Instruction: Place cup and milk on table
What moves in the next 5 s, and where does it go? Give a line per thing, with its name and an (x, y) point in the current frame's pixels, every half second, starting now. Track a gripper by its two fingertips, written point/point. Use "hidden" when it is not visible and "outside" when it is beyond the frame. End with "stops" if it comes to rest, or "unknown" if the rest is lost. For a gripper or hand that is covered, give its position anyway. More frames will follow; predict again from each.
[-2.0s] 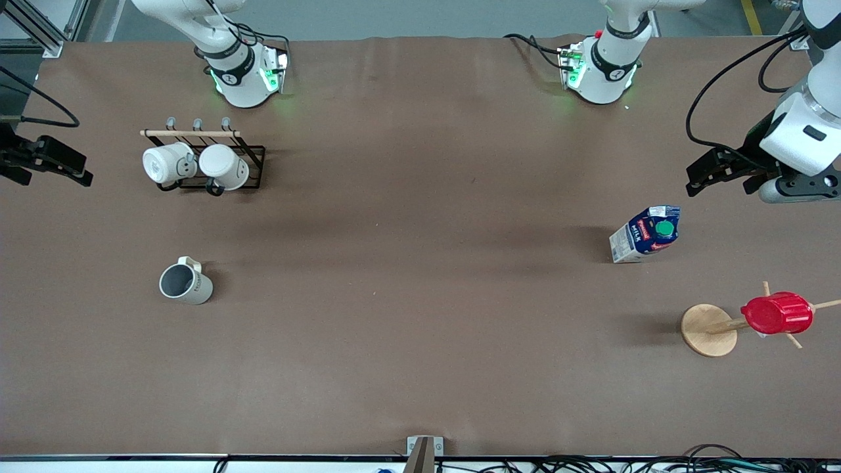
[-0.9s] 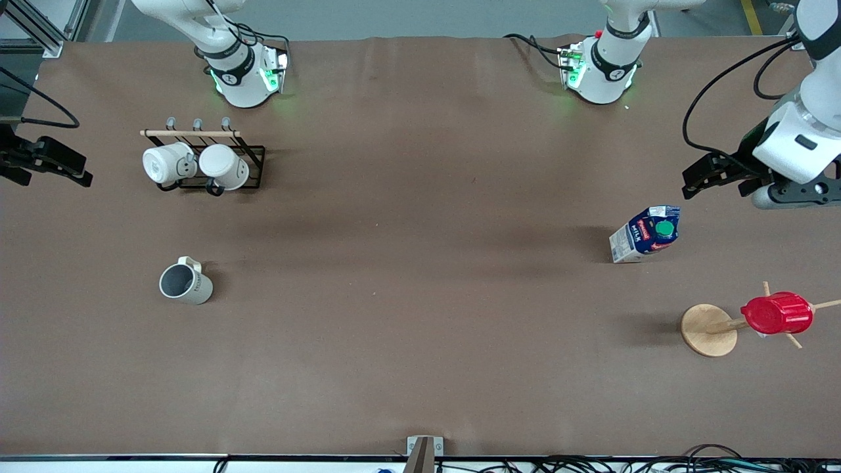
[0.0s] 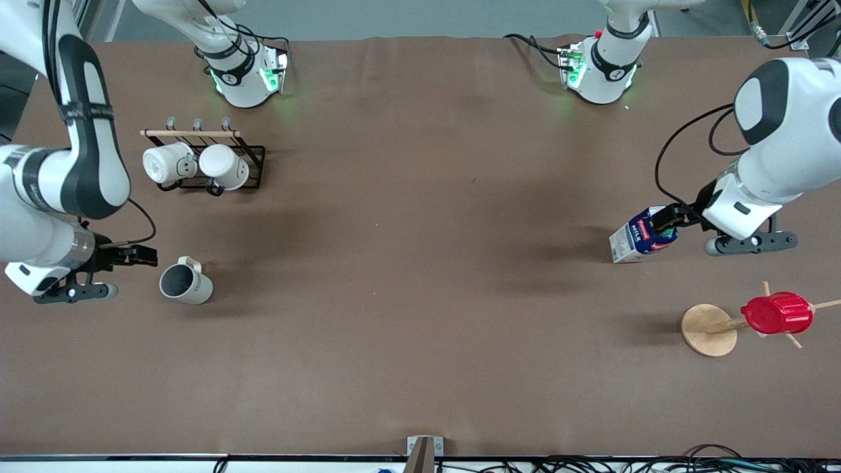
grey mug: (185, 281) (185, 281) (186, 281) (192, 277) (241, 264) (337, 250) (396, 246) (413, 245) (418, 245) stops
blue and white milk carton: (644, 234) (644, 234) (644, 234) (644, 234) (643, 234) (644, 244) (623, 260) (575, 264) (520, 258) (470, 252) (469, 246)
robot's left gripper: (657, 231)/(700, 227) (651, 233)/(692, 228) (642, 230)/(680, 226) (637, 227)/(674, 223) (642, 228)/(664, 226) (653, 237)/(669, 235) (636, 250)/(654, 250) (572, 249)/(589, 250) (494, 234)/(511, 236) (466, 236)/(482, 237) (461, 230)/(477, 230)
robot's right gripper: (113, 267)/(154, 263) (143, 283)/(179, 280) (158, 285)/(179, 284) (172, 284)/(173, 283) (207, 269)/(209, 269) (322, 244)/(323, 245) (385, 243)/(387, 244) (404, 236)/(405, 236) (409, 236)/(410, 237) (397, 234)/(421, 239) (336, 237)/(374, 248)

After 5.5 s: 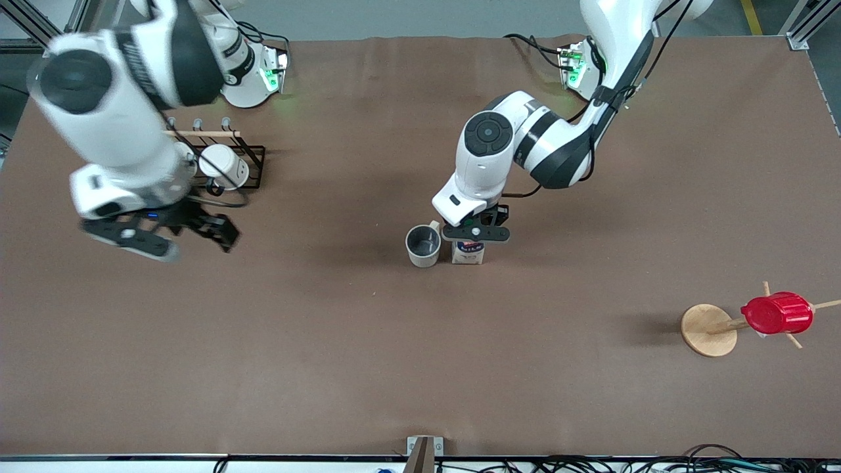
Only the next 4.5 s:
robot's left gripper: (463, 226)/(479, 227) (461, 224)/(477, 226) (459, 228)/(474, 230) (455, 231)/(483, 233) (466, 231)/(508, 232) (547, 240)/(592, 234) (604, 234)/(651, 229) (639, 220)/(687, 216) (670, 187)/(720, 184) (668, 187)/(718, 184)
robot's right gripper: (179, 232)/(225, 247) (35, 199)/(93, 200) (28, 191)/(88, 189) stops

